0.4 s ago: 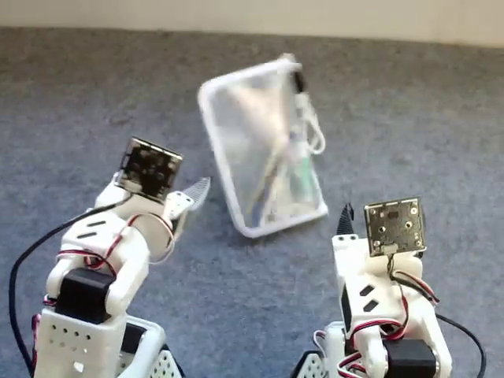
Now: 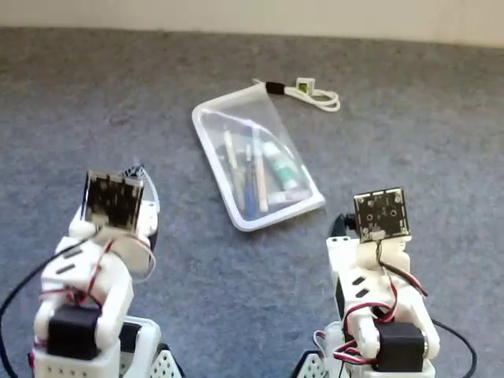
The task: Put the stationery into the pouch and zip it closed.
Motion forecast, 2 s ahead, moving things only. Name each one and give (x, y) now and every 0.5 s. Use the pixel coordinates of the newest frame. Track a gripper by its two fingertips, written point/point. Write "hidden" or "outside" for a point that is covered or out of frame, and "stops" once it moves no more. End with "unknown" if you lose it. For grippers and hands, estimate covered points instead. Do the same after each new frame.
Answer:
left gripper: (141, 165)/(131, 169) (143, 195)/(139, 197) (132, 223)/(128, 223) (133, 241)/(128, 241) (134, 258)/(129, 258)
right gripper: (341, 214)/(350, 215) (335, 219)/(339, 219) (324, 221)/(329, 221) (323, 238)/(328, 238) (322, 255)/(327, 255)

